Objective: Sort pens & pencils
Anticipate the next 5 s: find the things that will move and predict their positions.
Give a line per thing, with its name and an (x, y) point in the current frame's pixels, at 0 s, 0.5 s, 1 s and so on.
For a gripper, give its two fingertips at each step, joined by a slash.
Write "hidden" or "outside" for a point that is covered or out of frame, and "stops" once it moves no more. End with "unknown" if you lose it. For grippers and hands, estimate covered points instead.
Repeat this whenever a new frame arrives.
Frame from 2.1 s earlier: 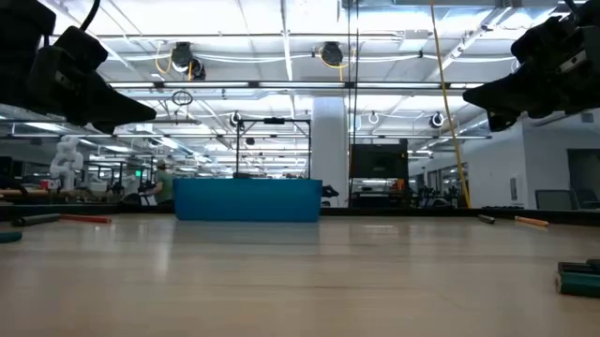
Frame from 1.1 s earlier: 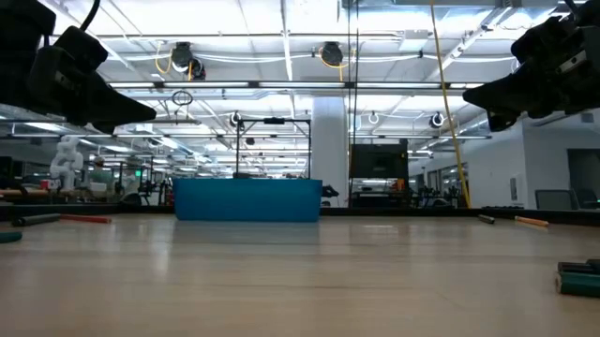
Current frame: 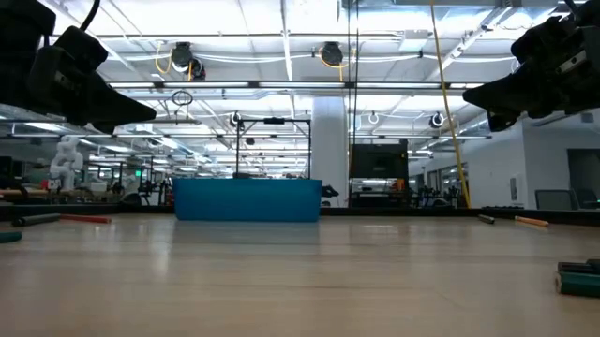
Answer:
robot's left gripper: (155, 115)/(154, 113) (155, 115)/(154, 113) (156, 114)/(154, 112) (167, 23)/(167, 21) (209, 17)/(209, 17) (205, 14)/(205, 14) (209, 34)/(209, 34) (208, 46)/(208, 46) (208, 49)/(208, 48) (206, 54)/(206, 53) (206, 53)/(206, 52)
robot's right gripper: (468, 113)/(468, 113) (468, 113)/(468, 113) (468, 113)/(468, 113) (468, 113)/(468, 113) (468, 113)/(468, 113) (464, 86)/(464, 86) (435, 44)/(435, 44) (463, 162)/(480, 163) (474, 205)/(500, 205) (482, 213)/(495, 213) (493, 226)/(504, 227)

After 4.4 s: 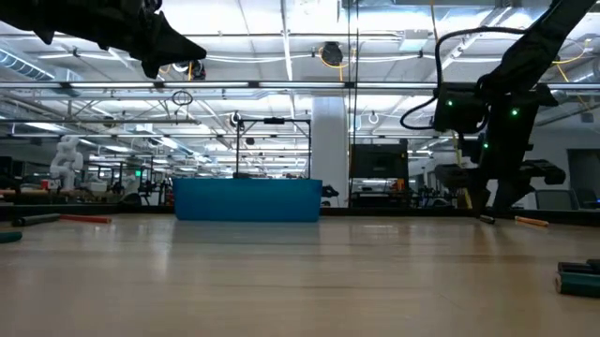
black pen: (487, 219) (487, 219) (487, 218) (424, 152) (375, 108) (333, 73) (292, 37) (289, 41) (287, 43) (288, 44) (285, 52)
robot's left gripper: (206, 54)/(206, 54) (206, 53)/(206, 52) (206, 54)/(206, 52) (205, 60)/(205, 58) (239, 55)/(238, 51) (242, 49)/(239, 34) (264, 49)/(263, 36) (283, 43)/(282, 27) (287, 42)/(287, 34) stops
robot's right gripper: (483, 214)/(498, 214) (491, 224)/(503, 224) (499, 228)/(502, 228) (427, 159)/(428, 160) (372, 72)/(372, 73) (354, 55)/(354, 56) (293, 42)/(293, 44) (289, 47)/(289, 48) (289, 47)/(289, 49) (289, 47)/(289, 48) (291, 47)/(293, 64)

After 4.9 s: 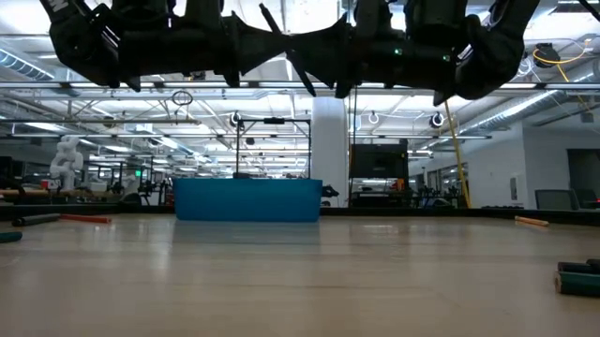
black pen: (288, 50) (275, 60) (259, 100) (248, 138) (255, 164) hidden hidden hidden hidden hidden hidden
robot's left gripper: (287, 41)/(287, 39) (274, 54)/(274, 52) (248, 71)/(248, 70) (252, 144)/(253, 144) (251, 169)/(255, 170) (247, 164)/(256, 167) (260, 69)/(265, 63) (214, 41)/(214, 30) (213, 44)/(213, 33) (207, 82)/(210, 73) (90, 179)/(104, 180)
robot's right gripper: (289, 47)/(291, 61) (337, 26)/(338, 46) (396, 20)/(394, 40) (396, 22)/(393, 42) (395, 25)/(393, 45) (395, 25)/(393, 45) (393, 33)/(391, 51) (392, 35)/(392, 53) (366, 71)/(369, 86) (349, 69)/(353, 83) (349, 78)/(355, 92)

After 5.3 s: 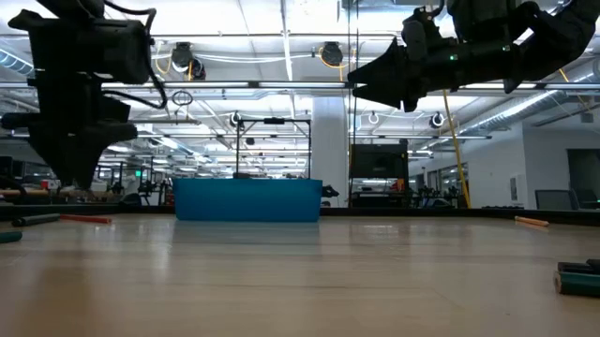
black pen: (37, 220) (37, 220) (34, 220) (34, 220) (38, 221) (38, 221) (38, 221) (41, 222) (73, 221) (105, 220) (126, 221)
robot's left gripper: (70, 184)/(86, 188) (50, 206)/(67, 210) (30, 214)/(47, 220) (60, 217)/(75, 222) (70, 197)/(74, 201) (26, 194)/(3, 199) (32, 207)/(15, 216) (46, 214)/(30, 223) (63, 214)/(49, 223) (94, 210)/(83, 217) (130, 214)/(116, 219)

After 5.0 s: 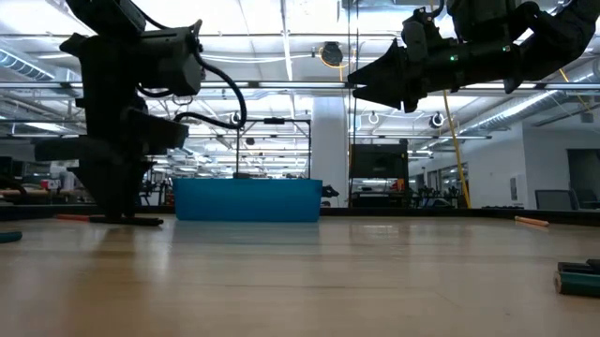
black pen: (126, 221) (126, 221) (126, 221) (126, 221) (144, 210) (203, 162) (281, 80) (263, 88) (262, 97) (253, 137) (247, 168)
robot's left gripper: (130, 214)/(116, 219) (143, 203)/(129, 210) (137, 212)/(122, 218) (133, 223)/(120, 228) (128, 221)/(125, 221) (204, 163)/(203, 163) (286, 71)/(286, 71) (265, 75)/(265, 75) (265, 95)/(266, 95) (245, 153)/(246, 153) (240, 171)/(245, 172)
robot's right gripper: (350, 81)/(356, 96) (350, 82)/(356, 96) (350, 82)/(356, 96) (350, 84)/(356, 99) (350, 84)/(356, 99) (350, 85)/(356, 100) (351, 86)/(356, 101) (357, 65)/(350, 81) stops

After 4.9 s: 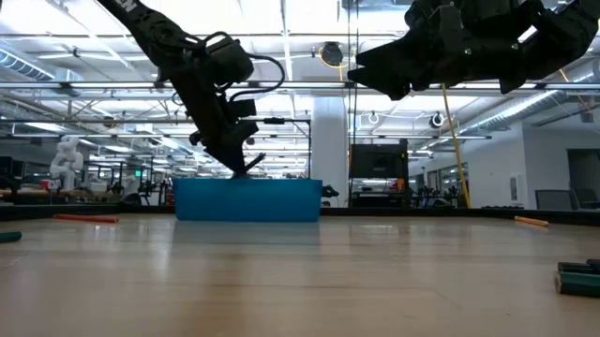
black pen: (581, 268) (581, 268) (581, 268) (581, 268) (581, 268) (581, 268) (581, 268) (581, 268) (580, 268) (577, 267) (565, 263)
robot's left gripper: (241, 171)/(244, 172) (244, 155)/(253, 154) (262, 69)/(264, 61) (246, 69)/(246, 61) (246, 69)/(246, 61) (246, 73)/(246, 66) (246, 78)/(245, 71) stops
robot's right gripper: (356, 60)/(350, 77) (356, 60)/(350, 77) (355, 56)/(349, 74) (355, 53)/(349, 71) (357, 64)/(350, 87) (447, 74)/(425, 108) (535, 91)/(477, 128) outside/(581, 221) outside outside/(562, 247) (577, 252)/(504, 236)

